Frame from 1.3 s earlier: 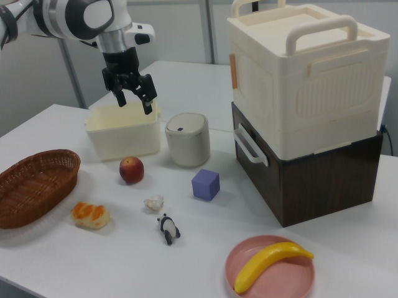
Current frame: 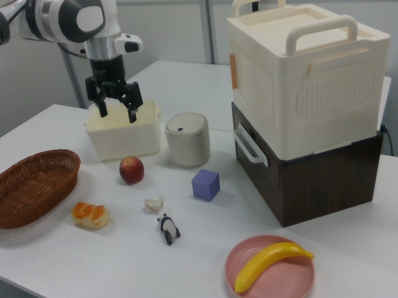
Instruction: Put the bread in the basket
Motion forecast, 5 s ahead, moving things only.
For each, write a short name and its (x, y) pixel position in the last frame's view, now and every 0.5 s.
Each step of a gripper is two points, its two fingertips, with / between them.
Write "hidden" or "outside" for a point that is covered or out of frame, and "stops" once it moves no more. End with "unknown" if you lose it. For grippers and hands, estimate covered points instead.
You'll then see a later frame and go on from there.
bread roll: (90, 215) (90, 215) (90, 215) (90, 215) (91, 215) (93, 207) (98, 183) (87, 173) (63, 172) (40, 171) (30, 181)
gripper: (134, 122)/(107, 118) (122, 133)/(89, 141) (87, 178)/(58, 191) (101, 197)/(74, 211) (105, 202)/(79, 216) (102, 212)/(90, 220) (106, 194)/(101, 197) (99, 156)/(92, 158) (47, 149)/(40, 152) (40, 153)/(22, 159) (45, 148)/(14, 158)

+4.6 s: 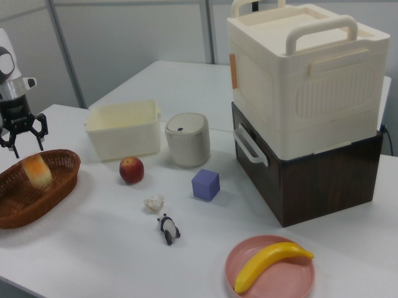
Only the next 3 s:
bread roll: (37, 171) (29, 182) (21, 193) (13, 204) stops
gripper: (41, 152)/(20, 159) (45, 148)/(14, 158) (48, 144)/(17, 154) (88, 112)/(58, 121) (124, 102)/(92, 109) (143, 113)/(117, 110) (147, 114)/(126, 107)

